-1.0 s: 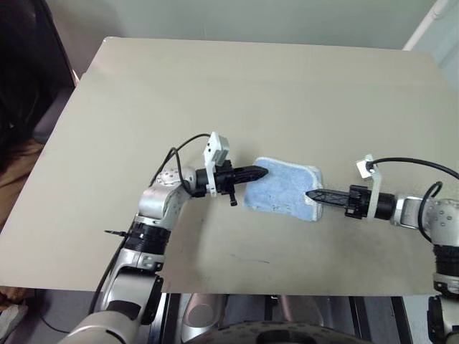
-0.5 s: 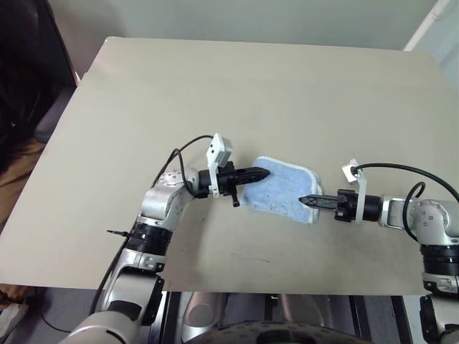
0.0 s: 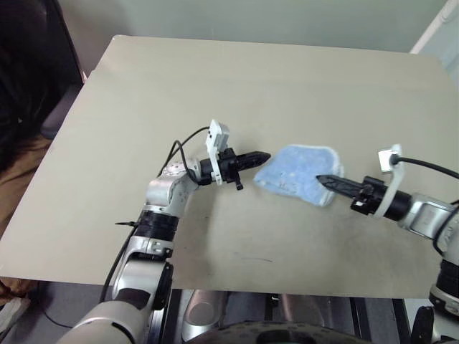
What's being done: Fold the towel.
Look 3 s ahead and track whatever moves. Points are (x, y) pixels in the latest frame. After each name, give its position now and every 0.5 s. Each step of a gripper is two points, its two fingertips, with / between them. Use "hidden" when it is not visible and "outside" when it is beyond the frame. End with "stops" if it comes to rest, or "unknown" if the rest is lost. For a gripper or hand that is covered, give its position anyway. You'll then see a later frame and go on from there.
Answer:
light blue towel: (302, 173) (373, 169) (416, 170) (422, 174) (426, 176) (423, 176) (420, 175)
left gripper: (270, 155)/(270, 157) (278, 153)/(277, 155) (283, 153)/(282, 154) (285, 154)/(284, 156) (286, 155)/(285, 156) (284, 150)/(283, 152) (281, 146)/(280, 148)
right gripper: (316, 176)/(318, 178) (383, 175)/(383, 178) (422, 181)/(421, 185) (426, 188)/(425, 192) (433, 187)/(431, 198) outside outside

